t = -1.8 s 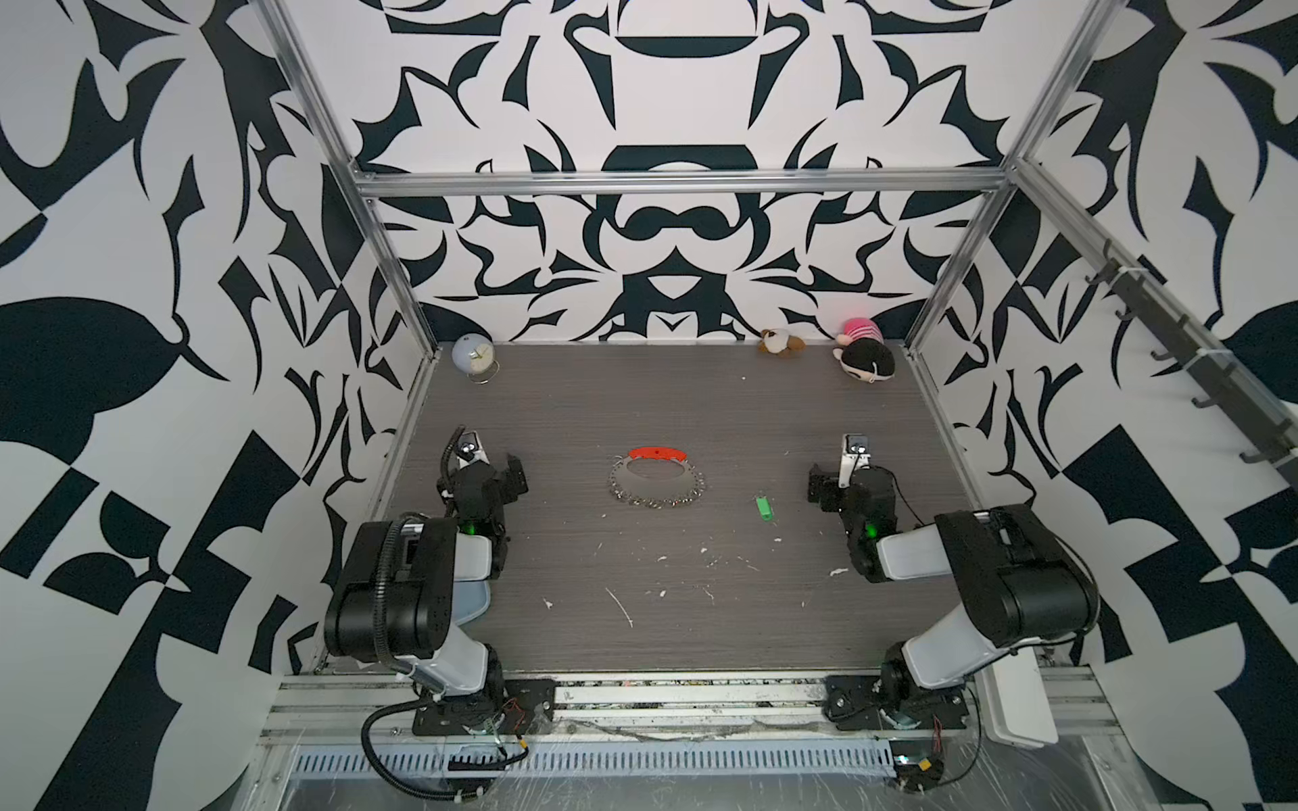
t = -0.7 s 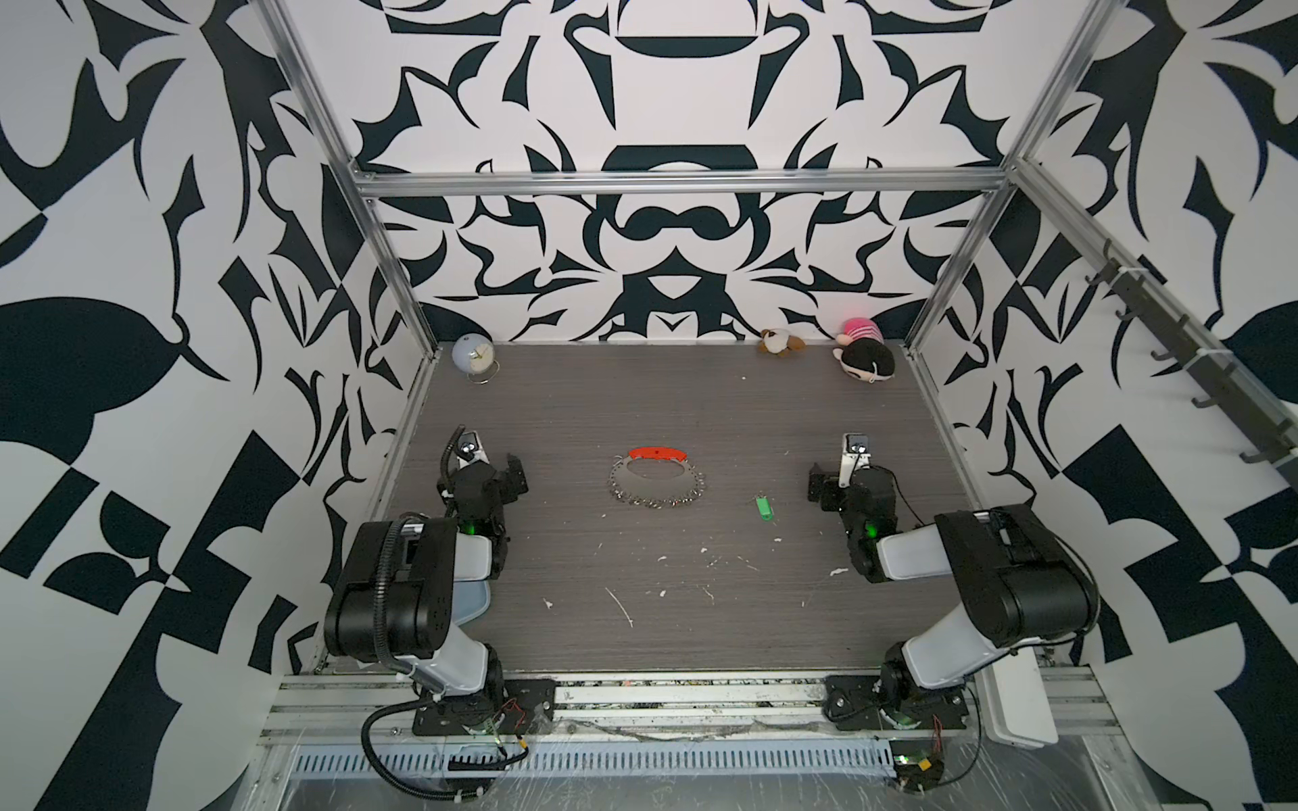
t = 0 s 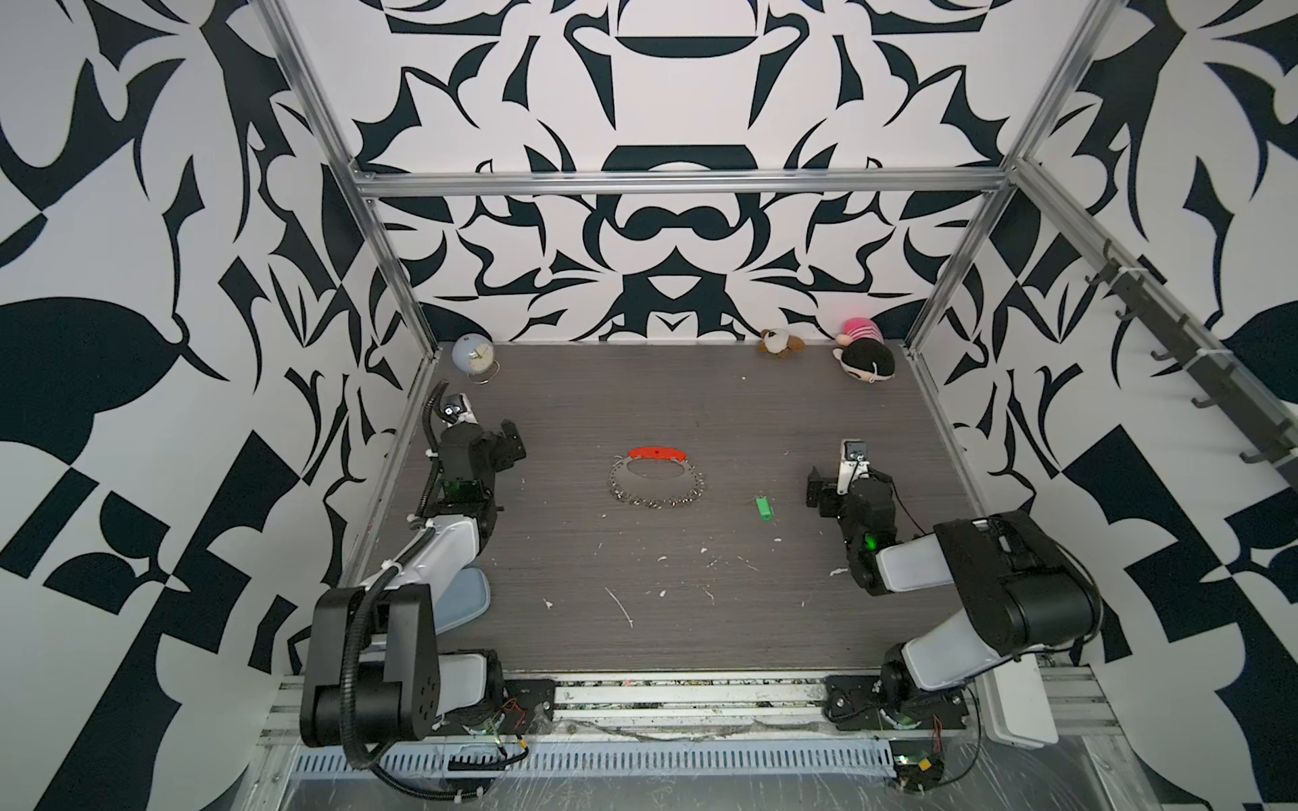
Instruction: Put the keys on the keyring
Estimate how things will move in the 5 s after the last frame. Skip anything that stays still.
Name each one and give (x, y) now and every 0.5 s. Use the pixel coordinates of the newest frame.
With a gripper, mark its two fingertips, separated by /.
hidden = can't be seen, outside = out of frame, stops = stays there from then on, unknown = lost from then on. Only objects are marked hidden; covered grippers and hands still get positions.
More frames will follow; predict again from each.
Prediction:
large metal keyring with red handle: (657, 478) (657, 478) (657, 478) (657, 478) (657, 478) (655, 478) (652, 478) (655, 478) (680, 454) (694, 453) (710, 433)
robot's left gripper: (458, 438)/(508, 422) (552, 439)/(597, 433) (523, 477)/(568, 460) (512, 486)/(554, 459) (515, 481)/(555, 454) (514, 483)/(554, 456) (515, 483)/(555, 456) (516, 482)/(556, 455) (516, 481)/(552, 463) (550, 446)/(591, 436) (618, 448)/(664, 463)
robot's right gripper: (816, 470)/(866, 470) (816, 424)/(872, 431) (792, 455)/(816, 472) (726, 478)/(739, 491) (704, 473)/(713, 484) (703, 474)/(708, 481) (700, 472)/(703, 477) (702, 476)/(702, 476) (706, 426)/(706, 426) (721, 417)/(721, 417) (724, 398)/(724, 398)

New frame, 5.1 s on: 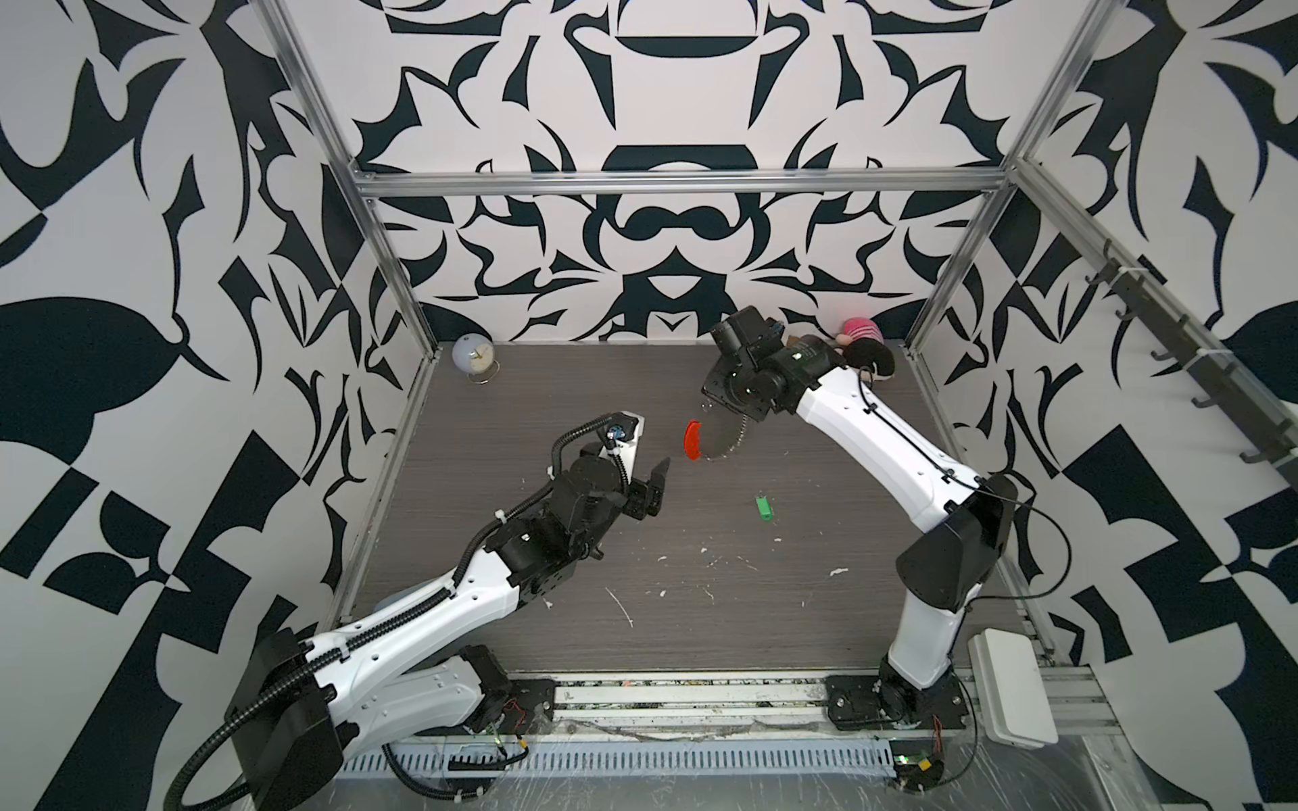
large metal keyring with red handle: (714, 428) (743, 420) (727, 420) (709, 421) (707, 417) (709, 422) (716, 424) (719, 426) (719, 422) (707, 426) (678, 412)
robot's left gripper: (624, 443)/(669, 461) (673, 425)/(700, 441) (670, 398)/(695, 415) (676, 394)/(694, 410) (693, 407)/(711, 425) (704, 396)/(720, 412) (715, 395)/(728, 409) (716, 394)/(728, 406) (728, 399)/(728, 399) (727, 398)/(727, 398) (689, 390)/(689, 390)
robot's right gripper: (726, 392)/(726, 392) (756, 395)/(756, 395) (743, 384)/(743, 384) (728, 384)/(728, 384) (723, 395)/(723, 395) (723, 402)/(723, 402) (729, 394)/(729, 394) (728, 396)/(728, 396) (730, 393)/(730, 393) (730, 392)/(733, 395) (748, 362)/(760, 369)

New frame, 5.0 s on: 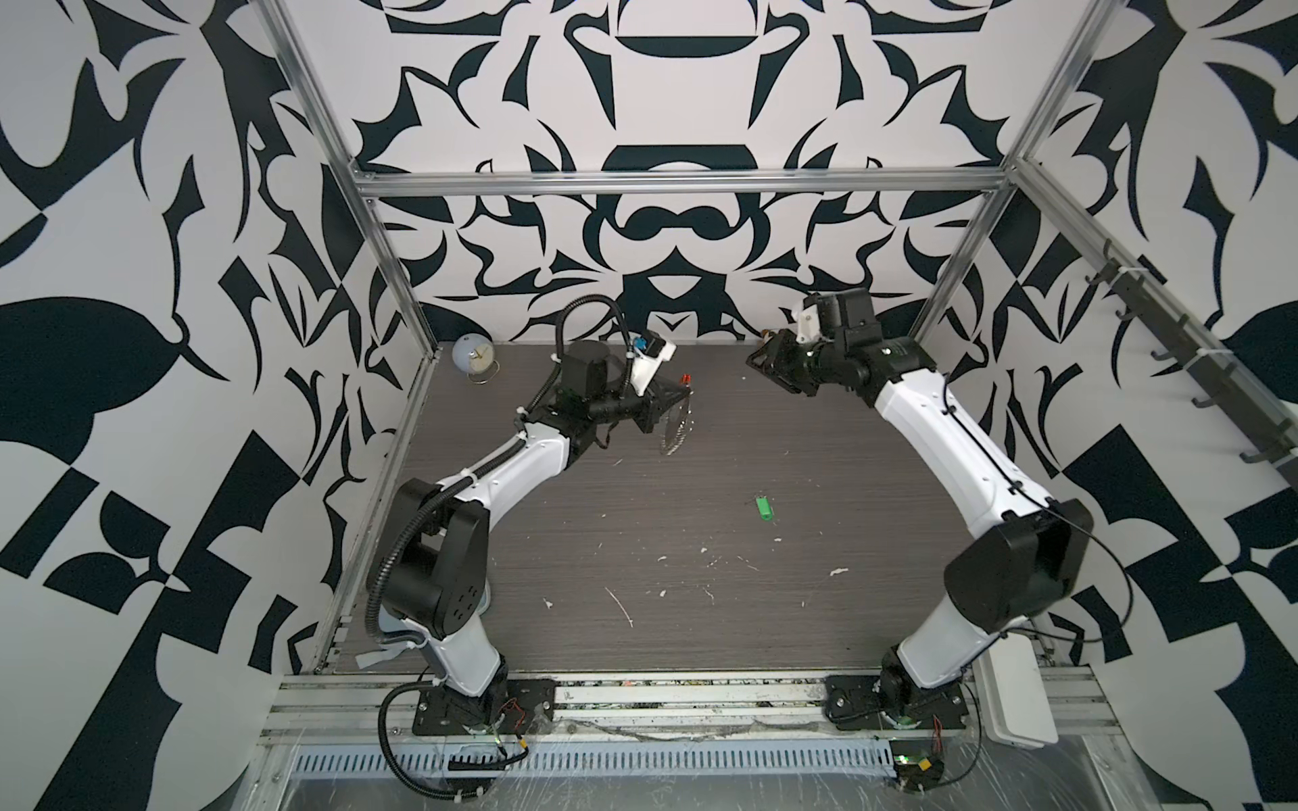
large metal keyring with red handle: (677, 412) (694, 424) (684, 412) (676, 389) (678, 371) (679, 384) (677, 420) (679, 419) (683, 413) (674, 402) (675, 363)
robot's left gripper: (691, 392)/(691, 392) (687, 395)/(687, 395) (684, 379)/(684, 379) (674, 346)/(674, 346) (673, 325)/(673, 325) (682, 365)/(682, 365) (682, 389)/(682, 389) (679, 385)/(679, 385) (678, 381)/(678, 381) (669, 365)/(679, 374) (640, 340)/(650, 346)
robot's right gripper: (747, 362)/(758, 370) (718, 357)/(723, 358) (702, 352)/(703, 352) (683, 365)/(683, 365) (675, 365)/(674, 365) (716, 357)/(717, 357) (692, 379)/(694, 377) (686, 382)/(688, 381) (679, 381)/(679, 381) (676, 368)/(676, 368) (671, 334)/(671, 334)

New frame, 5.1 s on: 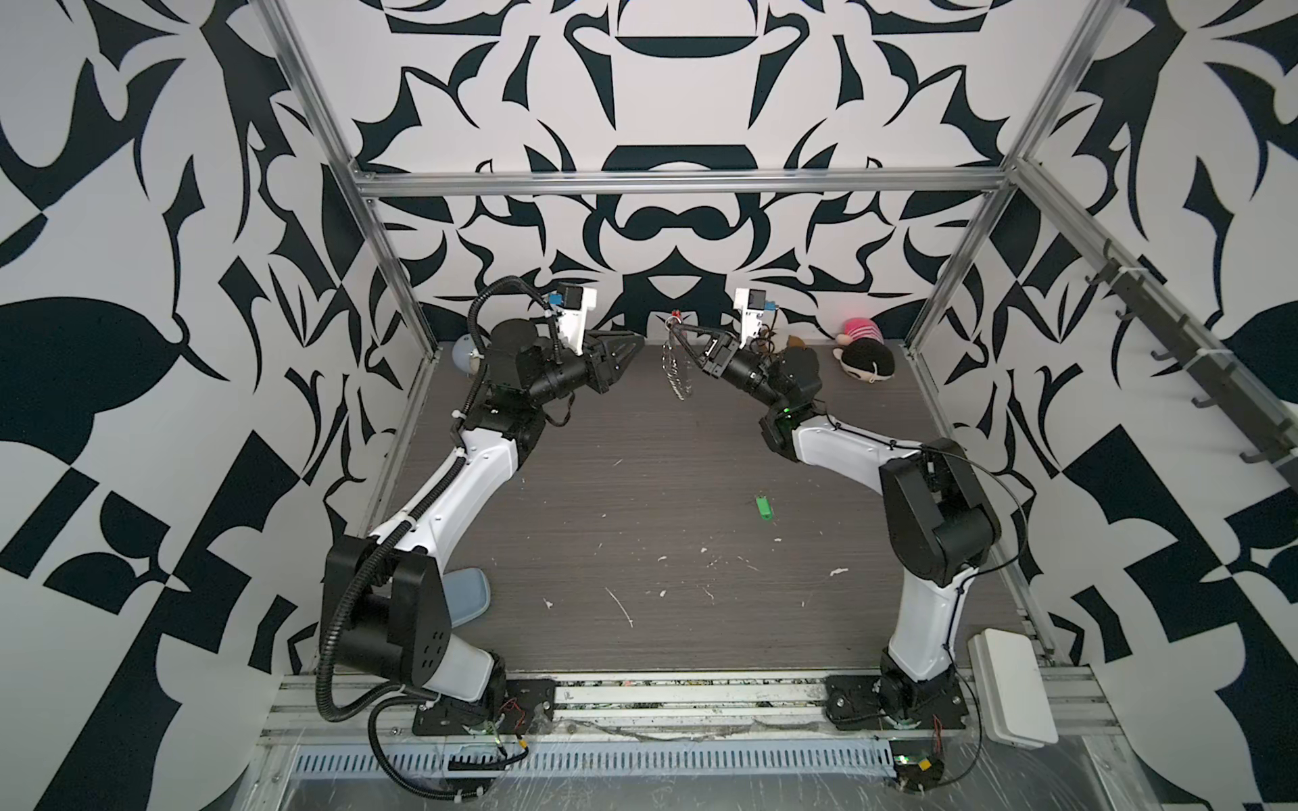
large metal keyring with red handle: (675, 355) (659, 353) (655, 353) (657, 353) (657, 353) (655, 359) (656, 367) (650, 372) (653, 383) (651, 408) (644, 416)
robot's left gripper: (633, 336)/(642, 340) (639, 320)/(643, 322) (650, 318)/(653, 320) (654, 317)/(656, 319) (654, 318)/(654, 318) (653, 327)/(653, 327) (653, 331)/(654, 331) (652, 326)/(652, 326) (654, 337)/(654, 337) (656, 367)/(656, 367) (654, 378)/(654, 378)
robot's right gripper: (672, 327)/(672, 327) (666, 315)/(666, 315) (663, 314)/(663, 314) (657, 317)/(657, 317) (655, 317)/(655, 317) (653, 327)/(653, 327) (654, 328)/(654, 328) (648, 335)/(648, 335) (653, 344)/(654, 344) (670, 375)/(673, 372) (659, 386)/(661, 383)

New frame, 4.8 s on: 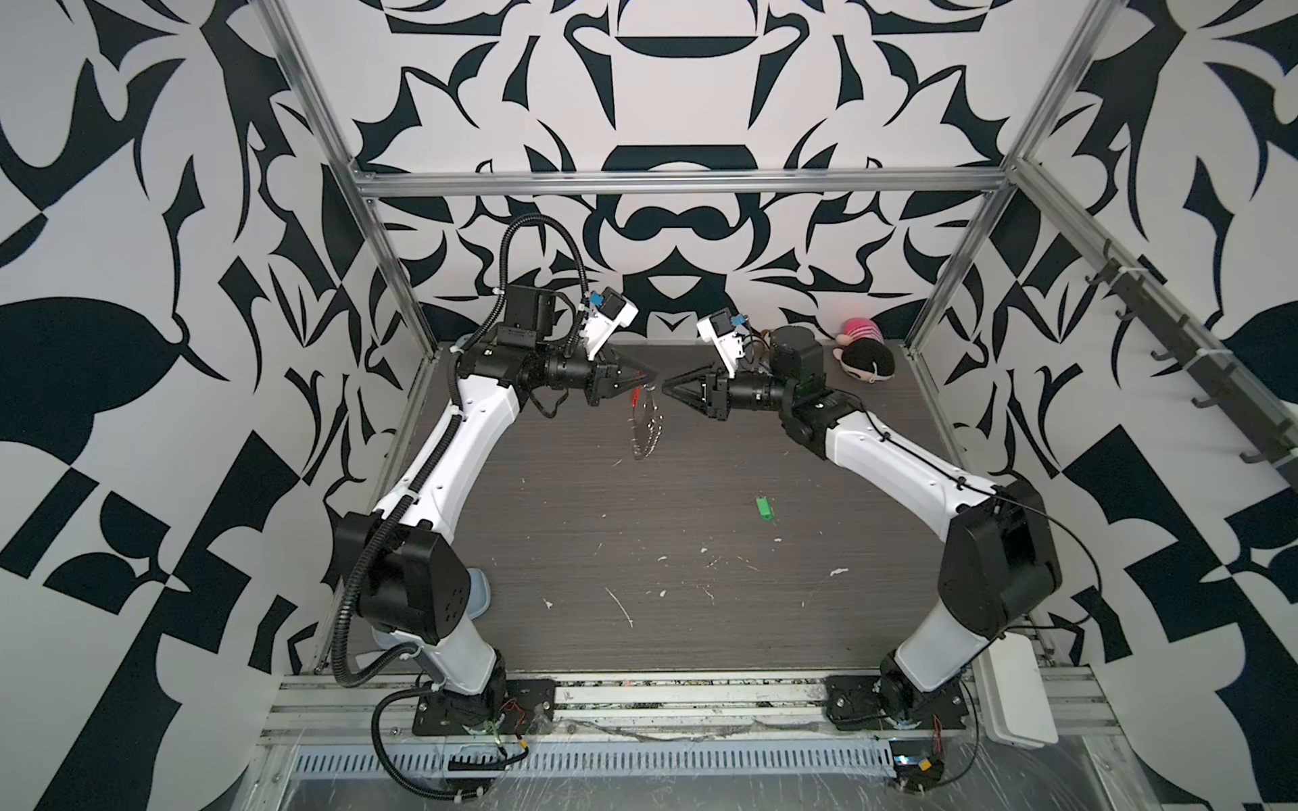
large metal keyring with red handle: (645, 416) (643, 417) (643, 421) (647, 392) (646, 370) (635, 367) (633, 366) (638, 373) (637, 384) (635, 391) (633, 396)
robot's left gripper: (655, 375)/(655, 375) (654, 378)/(654, 378) (654, 376)/(654, 376) (625, 371)/(631, 375) (620, 350)/(631, 357) (623, 335)/(632, 340) (630, 327)/(635, 331) (632, 326)/(634, 328) (633, 341)/(633, 341) (633, 349)/(633, 349) (636, 352)/(636, 352)
robot's right gripper: (663, 387)/(665, 384) (653, 385)/(654, 383) (648, 386)/(648, 386) (648, 357)/(648, 357) (645, 333)/(645, 333) (639, 335)/(639, 335) (638, 329)/(638, 329) (632, 338)/(632, 338) (652, 334)/(652, 333) (645, 362)/(647, 358) (637, 358)/(638, 356)

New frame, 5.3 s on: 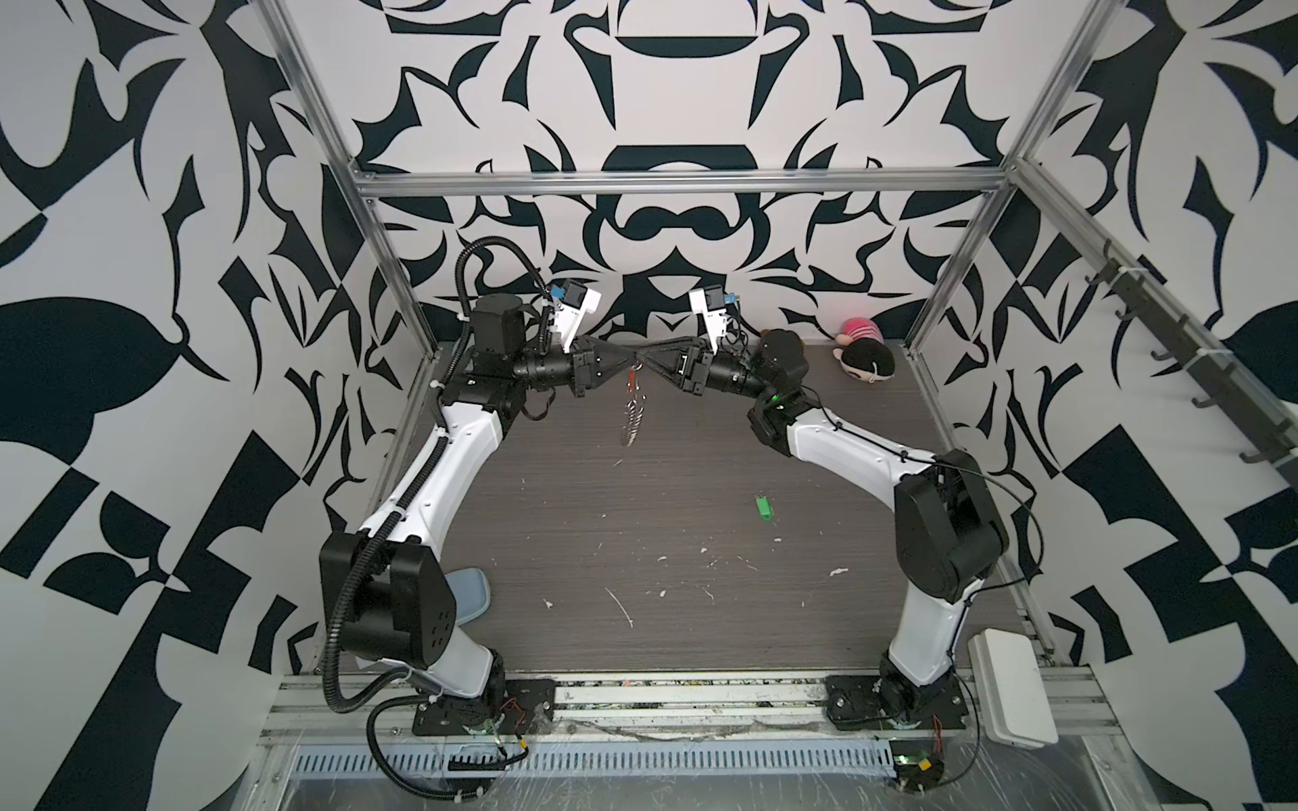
large metal keyring with red handle: (633, 399) (631, 391) (633, 386) (627, 393) (629, 391) (634, 385) (627, 389) (628, 377) (633, 392) (631, 383) (623, 369)
robot's left gripper: (636, 357)/(636, 357) (632, 344)/(632, 344) (632, 339)/(632, 339) (631, 341)/(631, 341) (611, 340)/(617, 343) (617, 341)/(623, 346) stops

